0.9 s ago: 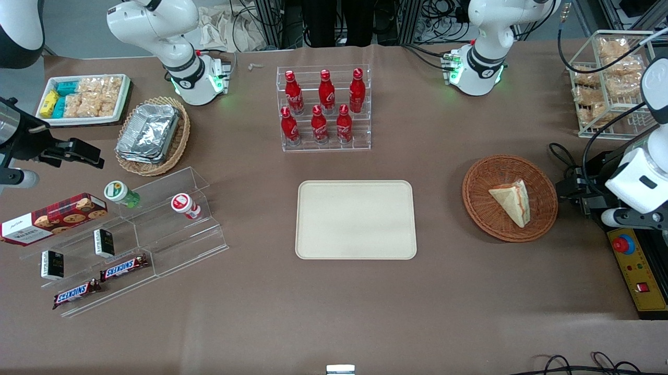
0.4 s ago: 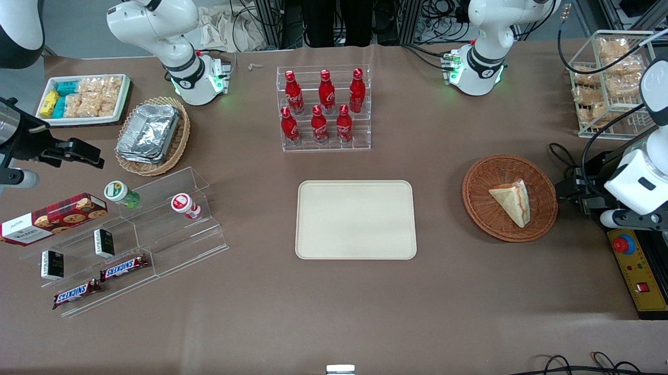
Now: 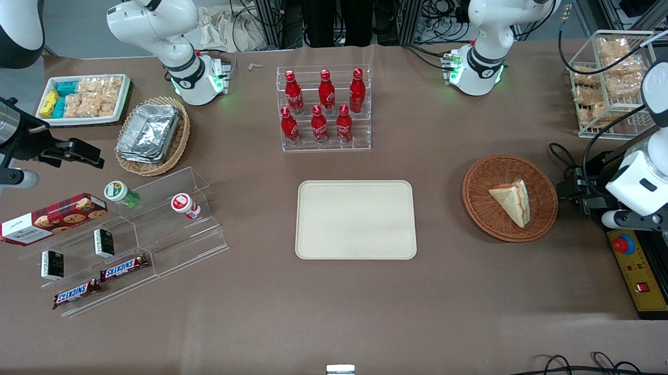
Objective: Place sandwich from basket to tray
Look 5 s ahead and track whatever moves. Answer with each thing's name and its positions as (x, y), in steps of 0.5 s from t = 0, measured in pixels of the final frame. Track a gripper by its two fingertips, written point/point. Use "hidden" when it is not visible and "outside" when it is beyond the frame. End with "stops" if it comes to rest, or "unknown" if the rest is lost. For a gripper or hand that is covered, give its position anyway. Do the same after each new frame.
triangular sandwich: (512, 201) (512, 201) (512, 201) (512, 201) (512, 201) (512, 201) (512, 201) (512, 201) (512, 202) (499, 201) (461, 202)
gripper: (559, 200)/(602, 201) (548, 197)/(588, 195) (540, 193)/(576, 190) (524, 190)/(556, 185) (515, 192)/(543, 183) (508, 197)/(534, 186) (508, 197)/(524, 188) (513, 195)/(518, 192) (526, 193)/(529, 191) (498, 189)/(502, 188) (462, 188)/(467, 187)

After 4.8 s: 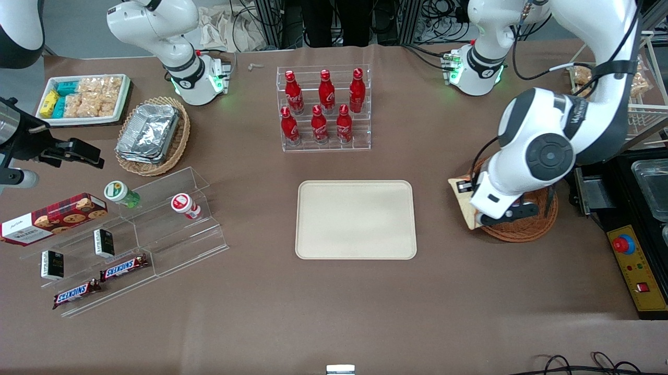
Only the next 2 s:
triangular sandwich: (471, 200) (441, 207) (411, 214) (395, 215) (397, 216)
gripper: (471, 188)/(475, 187) (439, 192)/(443, 191) (413, 210)/(417, 210) (398, 211)/(402, 212) (392, 214)/(412, 215)

